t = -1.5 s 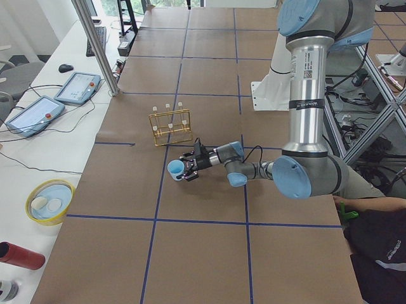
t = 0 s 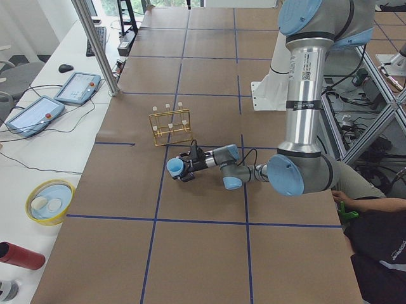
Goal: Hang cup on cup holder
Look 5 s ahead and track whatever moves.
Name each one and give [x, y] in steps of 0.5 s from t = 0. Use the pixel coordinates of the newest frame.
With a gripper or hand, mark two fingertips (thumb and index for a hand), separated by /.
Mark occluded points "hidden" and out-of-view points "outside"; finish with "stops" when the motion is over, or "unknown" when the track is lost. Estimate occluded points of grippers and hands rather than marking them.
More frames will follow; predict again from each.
light blue cup: [176, 168] [176, 168] [176, 167] [176, 159] [176, 151] [175, 144] [175, 137] [169, 127] [171, 123] [176, 122] [180, 120]
robot's left gripper: [172, 178]/[172, 163] [173, 179]/[172, 163] [173, 178]/[172, 165] [171, 173]/[171, 162] [171, 161]/[173, 151] [170, 150]/[174, 143] [164, 136]/[169, 138] [159, 124]/[163, 134] [157, 110]/[159, 126] [166, 113]/[166, 128] [174, 114]/[174, 128]

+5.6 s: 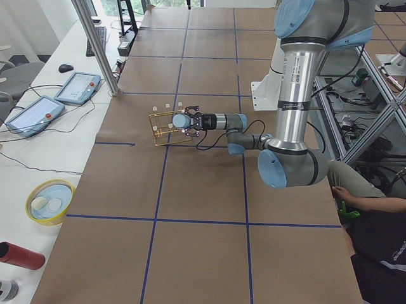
person's hand: [334, 187]/[331, 189] [335, 185]/[331, 188] [335, 185]/[331, 188] [334, 186]/[331, 188] [334, 187]/[331, 189] [334, 190]/[331, 192] [334, 192]/[332, 195] [334, 192]/[331, 194] [335, 195]/[332, 197] [336, 196]/[332, 199] outside
robot's left gripper: [175, 115]/[175, 129] [177, 115]/[177, 129] [177, 116]/[177, 129] [178, 117]/[179, 130] [180, 117]/[180, 130] [181, 115]/[181, 132] [182, 114]/[182, 132] [185, 116]/[184, 135] [186, 119]/[187, 131] [186, 126]/[191, 124] [192, 129]/[200, 117]

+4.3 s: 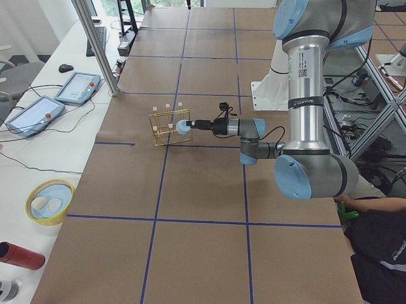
robot's left gripper: [186, 123]/[190, 127] [189, 128]/[197, 119] [192, 128]/[201, 115] [182, 138]/[192, 124] [174, 167]/[187, 153] [146, 205]/[164, 189] [157, 221]/[165, 197] [161, 228]/[167, 203] [158, 228]/[165, 203] [164, 231]/[170, 207] [170, 219]/[176, 197]

